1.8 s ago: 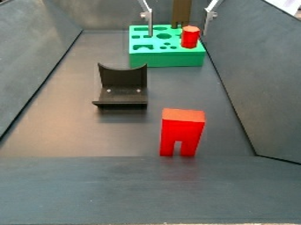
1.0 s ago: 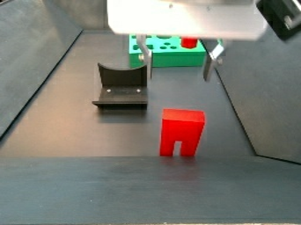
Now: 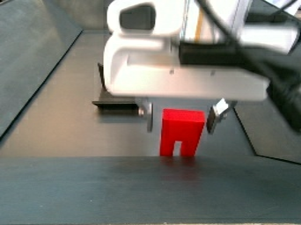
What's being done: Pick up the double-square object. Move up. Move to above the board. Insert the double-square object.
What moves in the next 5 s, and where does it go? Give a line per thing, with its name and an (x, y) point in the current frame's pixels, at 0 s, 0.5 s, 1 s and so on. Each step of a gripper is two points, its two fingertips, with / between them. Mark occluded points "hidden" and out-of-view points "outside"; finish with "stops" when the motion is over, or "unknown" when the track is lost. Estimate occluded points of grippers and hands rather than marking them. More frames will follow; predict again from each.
red double-square block: (182, 132) (178, 132) (176, 131) (179, 132) (180, 117) (178, 101) (176, 63) (174, 41) stops
gripper: (154, 126)/(205, 128) (161, 133)/(191, 134) (164, 132)/(185, 133) (166, 133)/(187, 134) (167, 119)/(189, 120) (162, 109)/(191, 110) (148, 74)/(190, 76) (146, 49)/(193, 52) stops

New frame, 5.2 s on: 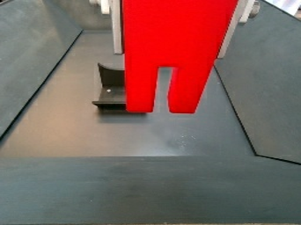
red double-square block: (174, 40) (174, 40) (174, 40) (174, 40) (174, 40) (173, 20) (171, 0) (171, 0) hidden hidden hidden
gripper: (145, 48)/(193, 51) (145, 48)/(193, 51) (145, 48)/(193, 51) (145, 48)/(193, 51) (146, 47)/(193, 50) outside outside outside outside outside outside

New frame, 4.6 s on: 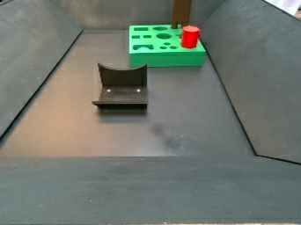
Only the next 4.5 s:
red double-square block: hidden hidden hidden (140, 0) (138, 10) (138, 19) (143, 20) (143, 22) (137, 29) (135, 36)
green board with holes: (167, 46) (167, 46) (167, 46) (167, 46) (167, 46) (167, 46) (168, 46) (166, 46) (156, 49) (155, 52)
red hexagonal peg: (190, 37) (190, 37) (190, 37) (190, 37) (190, 37) (190, 37) (191, 37) (189, 38) (181, 42) (180, 44)
gripper: outside outside outside outside (129, 2)/(140, 3) (131, 17)/(142, 17) (137, 18)/(148, 18) (137, 22)/(148, 23) (132, 28)/(143, 29) (130, 36)/(141, 38)

